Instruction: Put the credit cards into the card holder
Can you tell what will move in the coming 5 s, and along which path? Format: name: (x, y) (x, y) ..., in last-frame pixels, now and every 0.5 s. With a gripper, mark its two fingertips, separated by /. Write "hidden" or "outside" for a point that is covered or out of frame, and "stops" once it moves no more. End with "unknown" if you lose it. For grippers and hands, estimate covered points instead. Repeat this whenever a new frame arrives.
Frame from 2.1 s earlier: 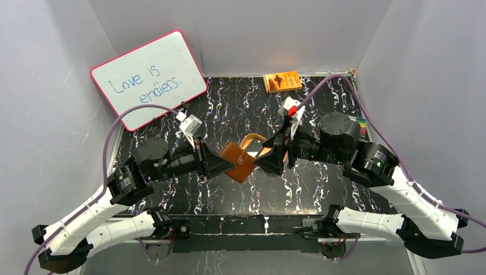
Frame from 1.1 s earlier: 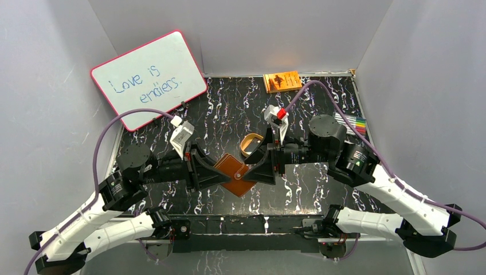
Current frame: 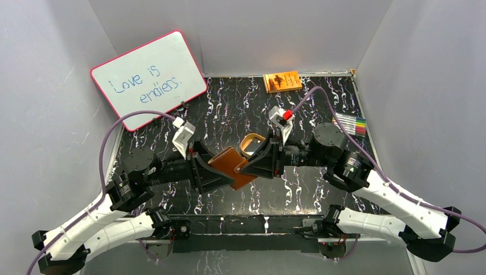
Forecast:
brown leather card holder: (232, 169) (232, 163) (231, 157) (220, 149) (213, 145) (214, 143) (216, 140) (220, 143) (225, 148) (226, 150) (225, 154)
robot's left gripper: (234, 169)/(234, 179) (234, 168)/(233, 178) (239, 170)/(238, 171) (227, 157)/(228, 158) (214, 154)/(216, 153) (212, 141)/(213, 140) (218, 148)/(220, 147) (224, 151)/(225, 150) (228, 156)/(229, 155) (227, 159)/(229, 159) (223, 162)/(228, 160)
robot's right gripper: (241, 169)/(242, 165) (242, 163)/(242, 159) (242, 162)/(242, 158) (255, 167)/(264, 152) (263, 161)/(283, 155) (270, 163)/(292, 158) (271, 168)/(292, 161) (269, 169)/(288, 162) (266, 169)/(286, 162) stops

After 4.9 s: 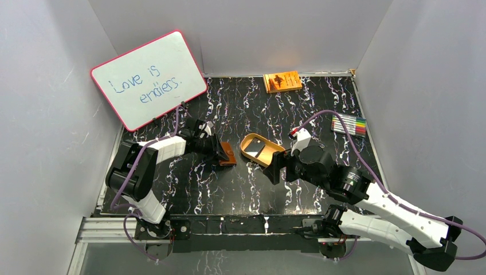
robot's left gripper: (225, 162)/(229, 159) (222, 163)/(227, 161) (220, 164)/(227, 160) (217, 163)/(226, 160) (215, 163)/(225, 159) (214, 163)/(225, 159) (201, 165)/(214, 160) (189, 159)/(206, 148) (192, 163)/(209, 155) (185, 128)/(204, 122) (164, 96)/(187, 89)
robot's right gripper: (264, 170)/(283, 163) (264, 170)/(283, 163) (263, 171)/(282, 164) (263, 171)/(282, 163) (263, 170)/(282, 163) (263, 170)/(282, 163) (266, 169)/(286, 163) (276, 154)/(299, 158) (274, 157)/(297, 158) (270, 111)/(297, 110) (281, 67)/(312, 69)

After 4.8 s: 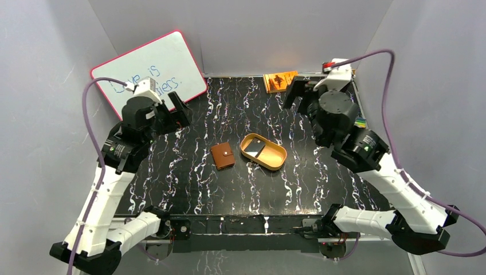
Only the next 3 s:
robot's left gripper: (171, 118)/(192, 111) (164, 76)/(188, 70) (172, 75)/(196, 74) (161, 70)/(185, 69) (156, 68)/(181, 67) (162, 72)/(188, 71) (167, 65)/(192, 65)
robot's right gripper: (288, 86)/(317, 88) (276, 69)/(306, 62) (306, 90)/(335, 83) (300, 56)/(334, 55) (264, 44)/(299, 36) (259, 81)/(293, 68) (316, 68)/(349, 60)

